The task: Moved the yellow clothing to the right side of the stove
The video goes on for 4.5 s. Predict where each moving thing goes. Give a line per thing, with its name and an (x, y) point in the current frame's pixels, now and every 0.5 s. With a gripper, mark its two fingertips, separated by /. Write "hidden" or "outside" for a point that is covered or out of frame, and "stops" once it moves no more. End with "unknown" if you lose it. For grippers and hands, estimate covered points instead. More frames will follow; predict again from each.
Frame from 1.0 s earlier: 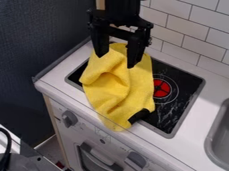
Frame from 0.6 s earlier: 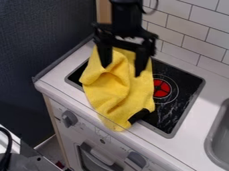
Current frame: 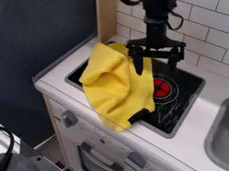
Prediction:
yellow cloth: (118, 85) (118, 85) (118, 85) (118, 85) (119, 85) (142, 88) (162, 96) (183, 103) (187, 105) (187, 106)
black robot gripper: (140, 75)/(171, 77) (140, 87)/(170, 90) (142, 92)/(162, 94) (143, 91)/(151, 92) (147, 86)/(153, 87) (177, 84)/(184, 86) (201, 102)/(204, 103) (224, 119)/(225, 120) (217, 106)/(228, 108) (200, 92)/(228, 100)

